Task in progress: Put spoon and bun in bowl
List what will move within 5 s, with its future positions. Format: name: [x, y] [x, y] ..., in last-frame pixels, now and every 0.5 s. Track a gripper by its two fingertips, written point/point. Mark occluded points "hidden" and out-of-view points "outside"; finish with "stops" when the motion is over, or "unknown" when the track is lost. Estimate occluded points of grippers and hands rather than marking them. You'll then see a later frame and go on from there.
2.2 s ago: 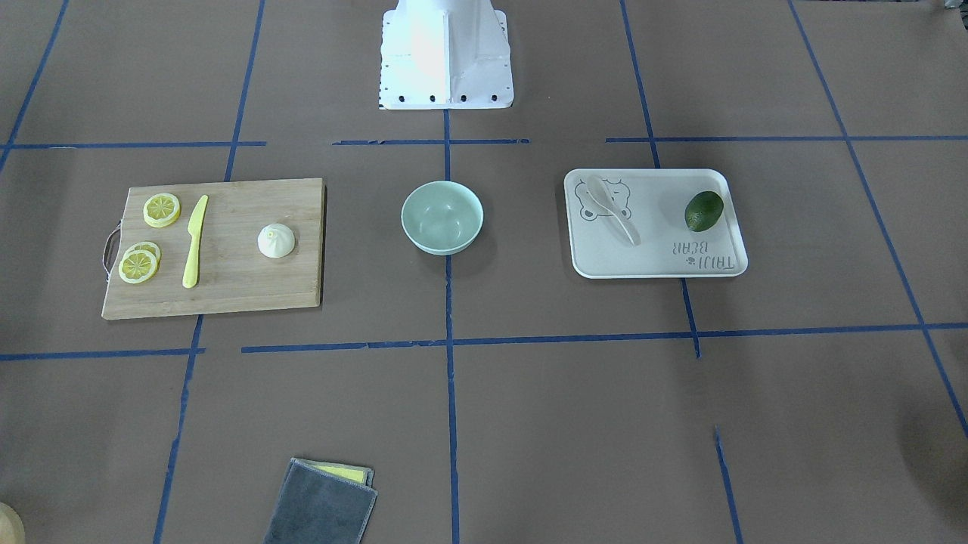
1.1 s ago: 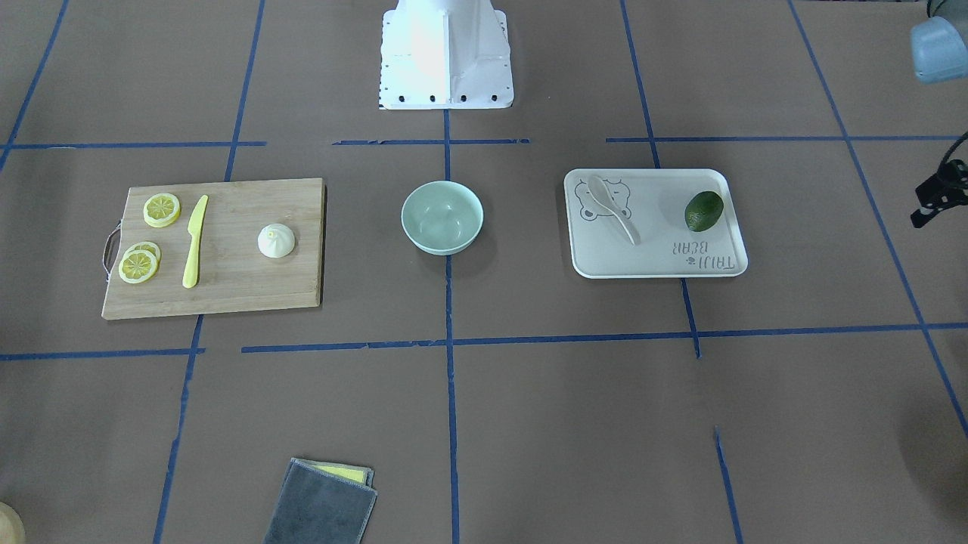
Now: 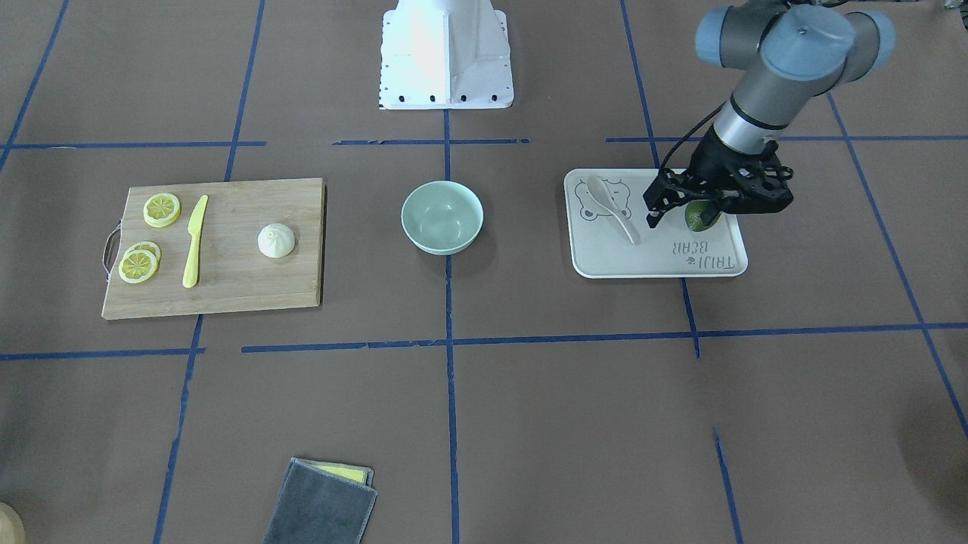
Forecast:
white spoon: [611, 209] [611, 209] [612, 209] [612, 209] [614, 209] [614, 209] [611, 208] [602, 201] [564, 211] [510, 231] [486, 233]
robot's left gripper: [706, 224]/[656, 225] [655, 219]/[609, 225] [644, 224]/[600, 231] [640, 223]/[601, 230] [637, 225]/[603, 231] [630, 227]/[610, 231] [625, 224]/[617, 225] [609, 216]/[600, 217] [571, 236]/[561, 238] [519, 258]/[511, 260] [484, 252]/[475, 254]
robot's right gripper: outside outside outside [50, 240]/outside [81, 245]/[18, 244] [93, 249]/[29, 247] [96, 249]/[32, 248] [125, 252]/[61, 250] [209, 255]/[148, 253] [261, 246]/[204, 244] [293, 240]/[239, 239]

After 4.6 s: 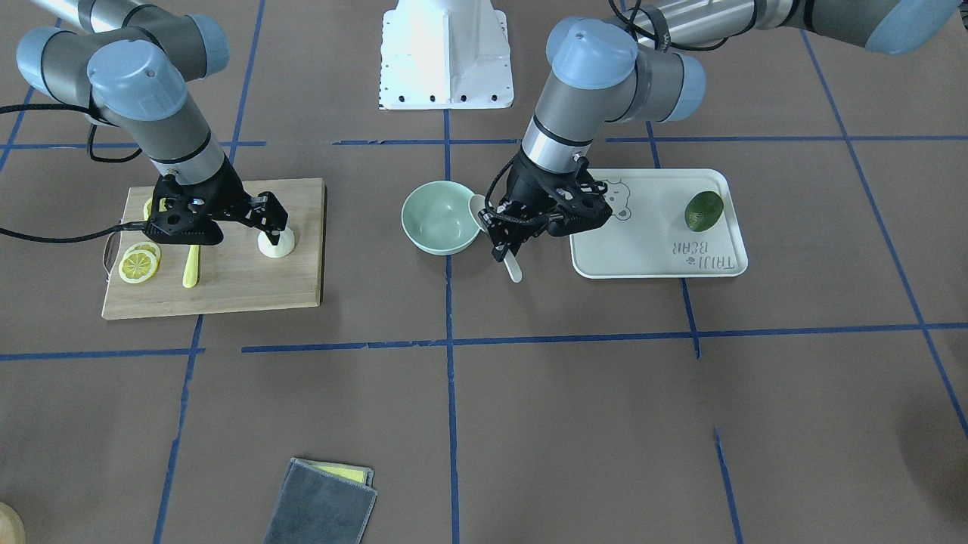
white spoon: [496, 236] [483, 232] [469, 228] [460, 225] [460, 225] [457, 225] [450, 226] [444, 227] [444, 229] stops
white round bun: [275, 240] [275, 240] [275, 240] [276, 240] [276, 240] [277, 240] [276, 238] [275, 236] [306, 231] [338, 225] [371, 219]
robot's left gripper: [509, 258]/[500, 260] [478, 250]/[470, 252] [471, 246]/[462, 248] [470, 245]/[461, 247] [471, 245]/[462, 247] [469, 245]/[460, 247] [459, 253]/[450, 255] [455, 248]/[446, 249] [470, 242]/[449, 246] [509, 213]/[458, 217] [590, 225]/[531, 227]
robot's right gripper: [271, 243]/[215, 241] [298, 242]/[244, 241] [303, 246]/[253, 244] [299, 246]/[252, 244] [301, 242]/[256, 240] [295, 241]/[270, 240] [287, 233]/[276, 233] [283, 235]/[275, 234] [287, 234]/[280, 234] [323, 229]/[316, 229] [391, 214]/[384, 214]

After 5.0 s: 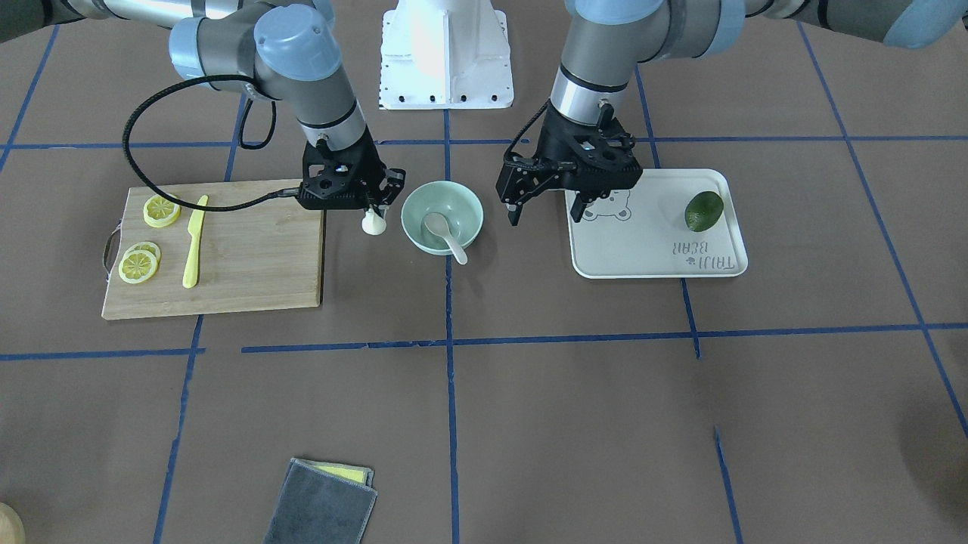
white round bun: [374, 219] [390, 213] [407, 207] [424, 201] [429, 221] stops
robot's left gripper: [595, 226]/[536, 228] [685, 235]/[619, 235] [763, 243]/[691, 241] [796, 248]/[722, 246] [805, 251]/[731, 248] [860, 254]/[782, 250] [961, 254]/[880, 246] outside/[951, 226] outside outside outside
robot's right gripper: [394, 212]/[388, 212] [434, 206]/[429, 206] [459, 205]/[428, 205] [470, 200]/[417, 200] [470, 200]/[418, 200] [470, 197]/[418, 198] [445, 180]/[390, 182] [352, 185]/[291, 191] [196, 218]/[127, 228] [34, 233]/outside outside

